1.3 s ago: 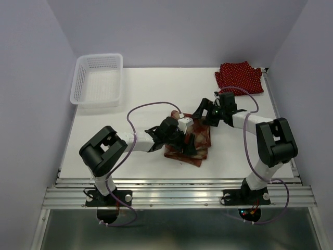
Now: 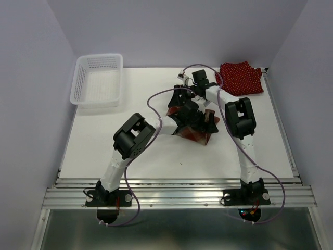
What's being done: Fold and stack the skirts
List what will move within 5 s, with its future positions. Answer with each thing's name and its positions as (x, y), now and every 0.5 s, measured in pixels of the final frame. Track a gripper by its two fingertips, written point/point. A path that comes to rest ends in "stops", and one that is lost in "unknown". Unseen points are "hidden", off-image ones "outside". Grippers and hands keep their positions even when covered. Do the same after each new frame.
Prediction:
red plaid skirt: (191, 123) (190, 122) (189, 121) (189, 121) (189, 121) (189, 121) (188, 120) (189, 111) (199, 97) (211, 82) (221, 74)
robot's left gripper: (207, 128)/(218, 132) (209, 125)/(221, 130) (193, 115)/(207, 121) (152, 102)/(168, 102) (152, 108)/(168, 108) (153, 107)/(168, 107) (154, 108)/(170, 108) (151, 110)/(167, 109) (140, 109)/(157, 106) (136, 109)/(152, 105) (136, 109)/(152, 104)
robot's right gripper: (167, 107)/(175, 106) (166, 99)/(175, 96) (202, 80)/(216, 84) (205, 116)/(221, 122) (200, 123)/(216, 129) (199, 127)/(214, 132) (203, 125)/(207, 126) (205, 110)/(205, 110) (214, 83)/(215, 83) (228, 64)/(229, 63) (233, 51)/(234, 50)

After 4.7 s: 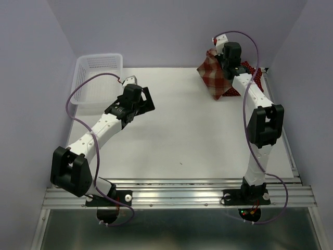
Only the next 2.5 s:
red plaid skirt: (217, 74) (224, 73) (231, 71) (237, 72) (238, 74) (238, 74)
robot's left gripper: (135, 109)/(152, 105) (136, 109)/(152, 104) (139, 106)/(155, 102) (141, 106)/(157, 101) (142, 105)/(158, 101) (136, 103)/(152, 98)
robot's right gripper: (229, 60)/(230, 60) (237, 48)/(238, 48) (245, 62)/(246, 61) (254, 69)/(255, 69) (250, 66)/(266, 67) (250, 61)/(266, 67)

